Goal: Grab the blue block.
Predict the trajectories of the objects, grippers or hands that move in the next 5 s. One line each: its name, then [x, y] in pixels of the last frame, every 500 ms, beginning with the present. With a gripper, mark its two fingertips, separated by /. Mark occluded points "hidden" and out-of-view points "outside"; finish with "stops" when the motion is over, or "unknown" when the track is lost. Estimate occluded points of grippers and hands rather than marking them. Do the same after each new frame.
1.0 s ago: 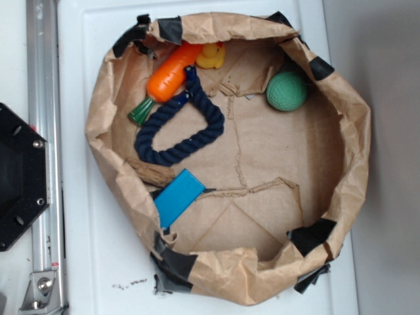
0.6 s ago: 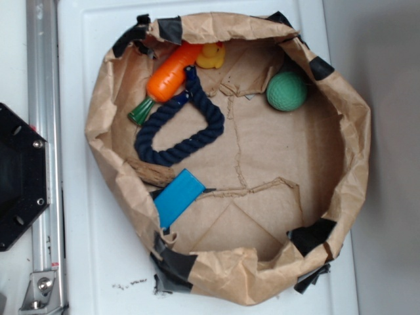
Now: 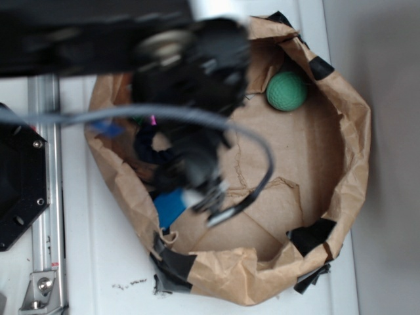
blue block: [177, 199] [172, 198] [164, 196] [166, 193] [182, 183] [182, 183] [182, 183] [182, 183] [182, 183] [182, 182] hidden
robot's right gripper: [153, 121]/[187, 193] [180, 130]/[219, 179] [154, 178]/[185, 226] [151, 184]/[177, 221] [181, 149]/[188, 182] [220, 137]/[221, 160] [177, 132]/[192, 168] [158, 143]/[198, 190] [175, 178]/[213, 220] [178, 180]/[198, 208] [215, 139]/[217, 178]

